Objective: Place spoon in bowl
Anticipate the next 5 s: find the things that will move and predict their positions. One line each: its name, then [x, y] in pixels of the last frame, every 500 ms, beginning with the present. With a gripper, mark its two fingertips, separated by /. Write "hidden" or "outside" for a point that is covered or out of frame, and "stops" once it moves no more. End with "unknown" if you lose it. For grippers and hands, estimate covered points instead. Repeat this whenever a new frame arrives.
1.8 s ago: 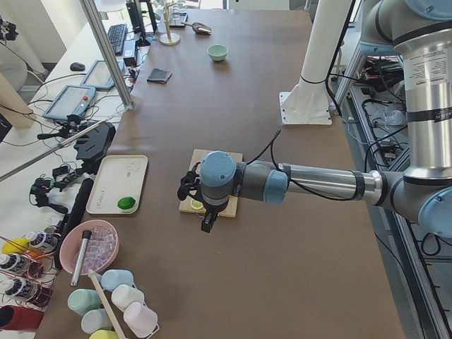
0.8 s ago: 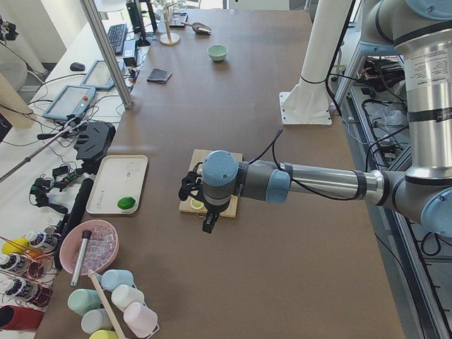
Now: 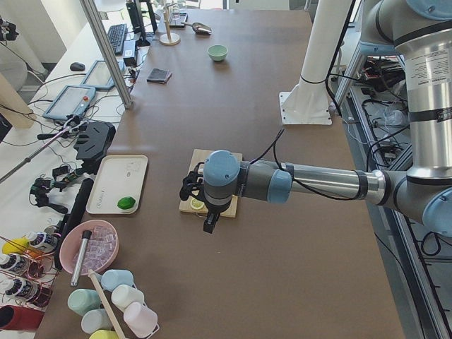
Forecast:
light green bowl: [218, 53] [218, 53] [218, 53] [218, 53] [218, 53] [218, 53] [218, 53] [218, 53] [218, 54] [222, 63] [228, 76]
robot's left gripper: [212, 227]/[222, 203] [214, 228]/[224, 204] [212, 226]/[222, 203] [208, 223]/[219, 200] [208, 221]/[219, 199] [208, 221]/[219, 198] [206, 220]/[217, 197] [204, 219]/[215, 196] [205, 215]/[217, 193] [202, 199]/[209, 178] [206, 182]/[213, 166]
robot's right gripper: [238, 3]/outside [238, 4]/outside [237, 3]/outside [233, 6]/[231, 2] [221, 22]/[221, 17] [215, 38]/[216, 33] [217, 47]/[217, 41] [219, 50]/[219, 46] [219, 49]/[219, 49] [222, 57]/[222, 57] [233, 75]/[233, 75]

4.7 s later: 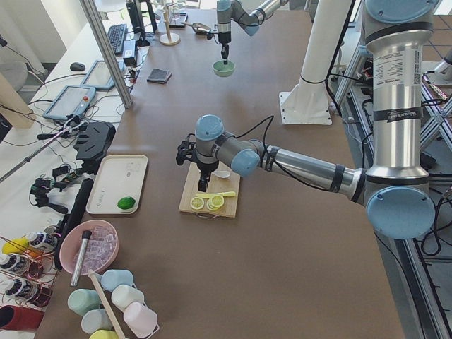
light green bowl: [224, 69] [231, 82] [238, 96] [239, 99] stops
white spoon: [219, 174] [219, 174] [219, 174] [219, 174] [219, 174] [220, 165] [222, 142] [231, 119] [237, 100] [234, 101] [234, 101]
robot's left gripper: [204, 190]/[210, 171] [206, 179]/[213, 164] [205, 176]/[212, 164] [206, 175]/[211, 166] [207, 176]/[210, 170] [208, 173]/[209, 171] [213, 141]/[214, 138] [226, 105]/[227, 103] [233, 98]/[234, 95] [226, 103]/[230, 92] [208, 129]/[215, 116]
robot's right gripper: [226, 65]/[227, 65] [237, 84]/[237, 84] [241, 93]/[241, 93] [241, 95]/[241, 93] [236, 87]/[239, 83] [234, 77]/[237, 73] [222, 51]/[226, 48] [223, 33]/[225, 29] [227, 27]/[228, 23] [229, 24]/[229, 20] [228, 17]/[228, 12]

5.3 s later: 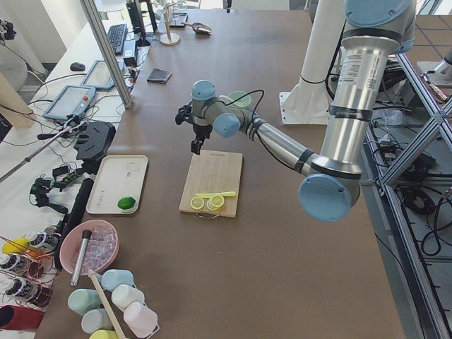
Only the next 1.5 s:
robot's left gripper: [198, 155]/[207, 140] [201, 219]/[213, 198] [214, 235]/[223, 212] [213, 236]/[223, 212]

